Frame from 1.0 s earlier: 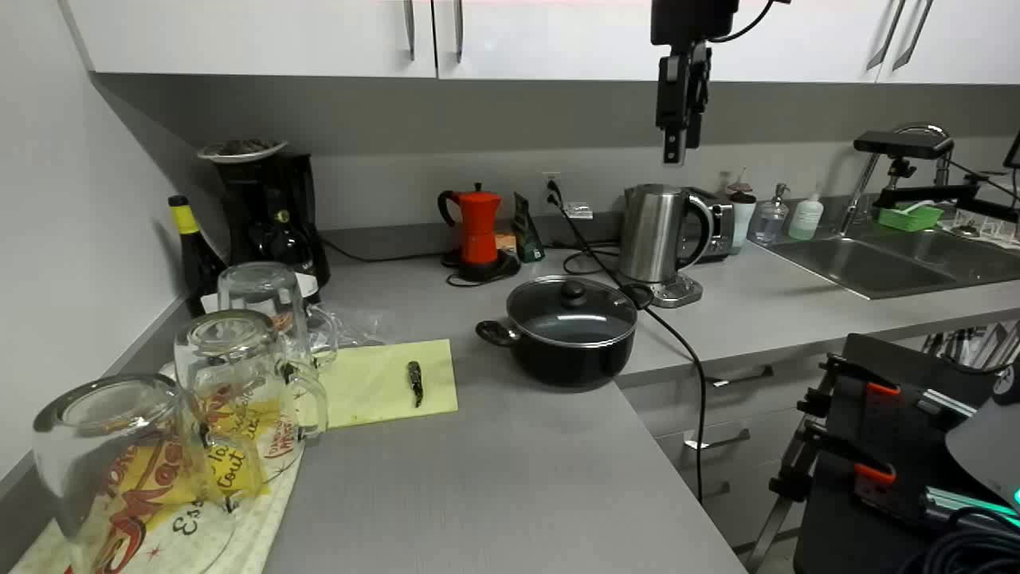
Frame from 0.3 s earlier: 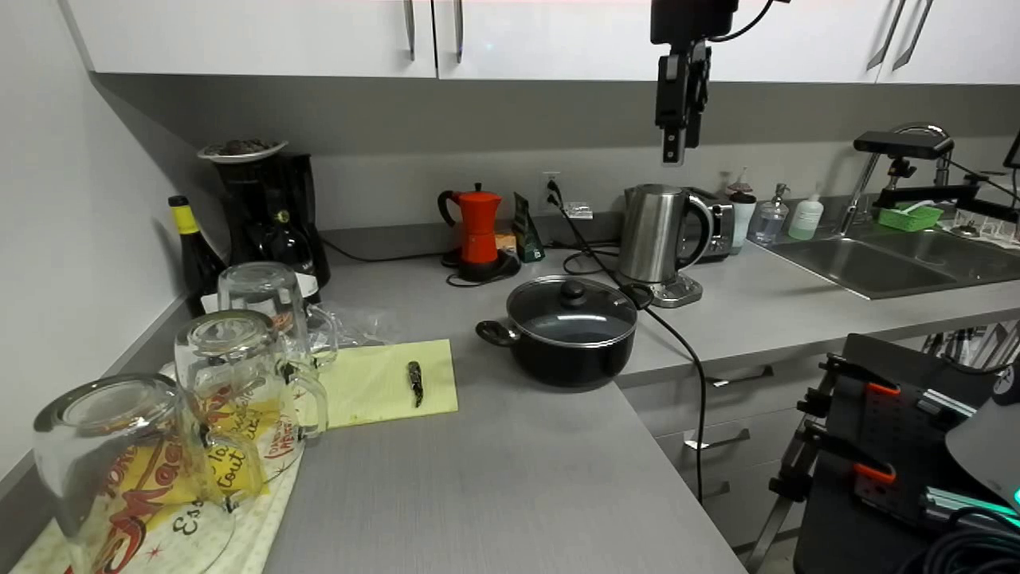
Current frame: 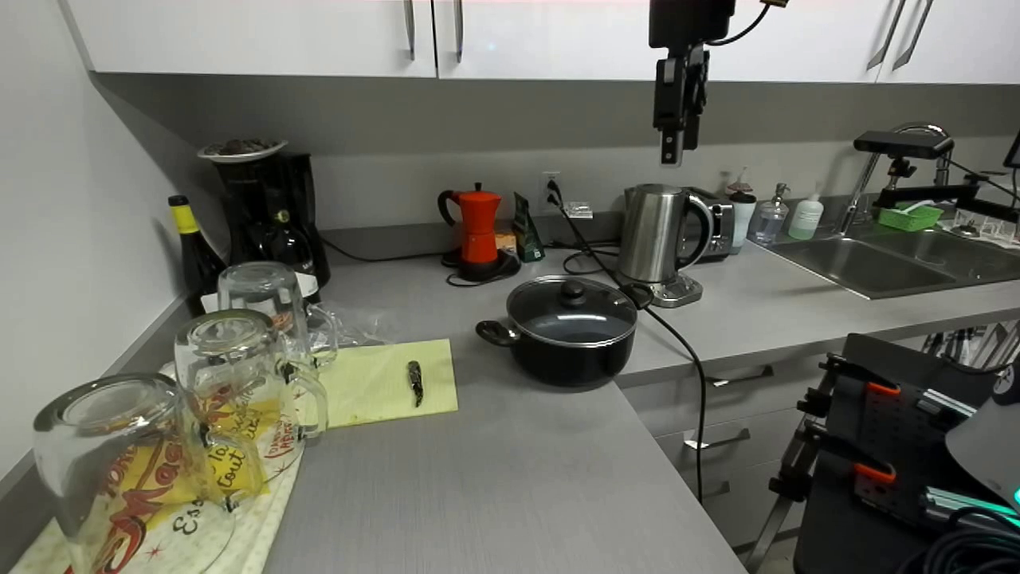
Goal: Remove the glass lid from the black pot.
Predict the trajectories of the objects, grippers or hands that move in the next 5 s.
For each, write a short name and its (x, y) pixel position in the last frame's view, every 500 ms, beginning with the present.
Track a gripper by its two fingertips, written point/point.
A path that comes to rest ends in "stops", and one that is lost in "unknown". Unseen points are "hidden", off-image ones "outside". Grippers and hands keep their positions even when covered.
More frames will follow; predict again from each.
glass lid: (572, 309) (572, 309) (572, 309) (572, 309) (572, 309) (572, 309) (572, 309) (572, 310) (570, 312) (569, 305) (566, 269)
gripper: (685, 149)/(668, 168) (666, 172)/(647, 189) (631, 204)/(613, 221) (602, 227)/(585, 246) (584, 245)/(571, 263) (578, 264)/(568, 282) (577, 278)/(569, 297) (579, 286)/(571, 304) (577, 291)/(573, 301) (575, 285)/(571, 295) (574, 247)/(570, 257)

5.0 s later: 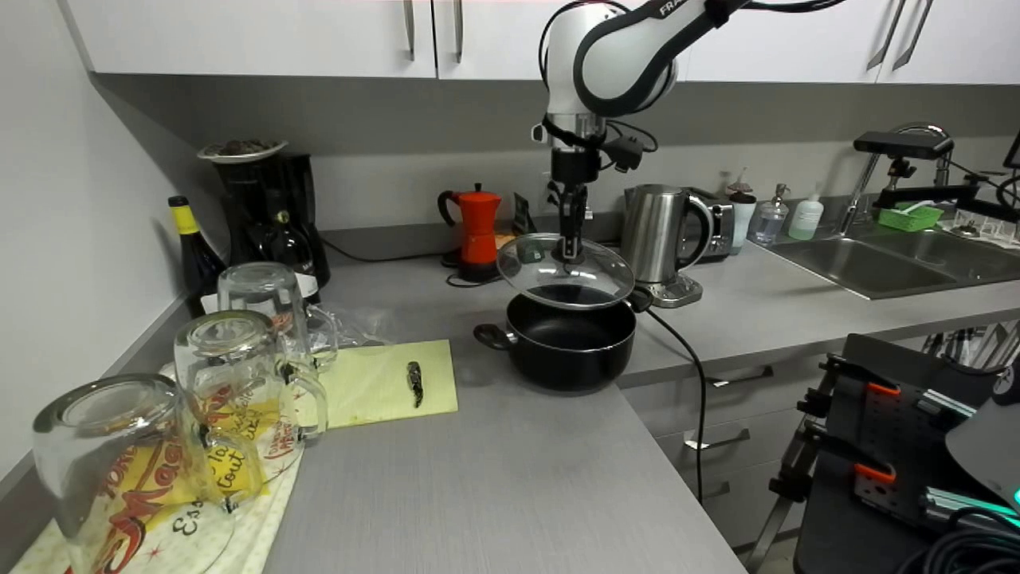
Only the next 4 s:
glass lid: (566, 269) (569, 286) (585, 353) (603, 425) (617, 489) (604, 511) stops
gripper: (574, 247)/(570, 257) (573, 256)/(574, 269) (606, 326)/(620, 346) (619, 392)/(643, 416) (605, 450)/(631, 476) (595, 467)/(619, 492) (598, 474)/(623, 498) (596, 473)/(626, 501) (589, 462)/(636, 507)

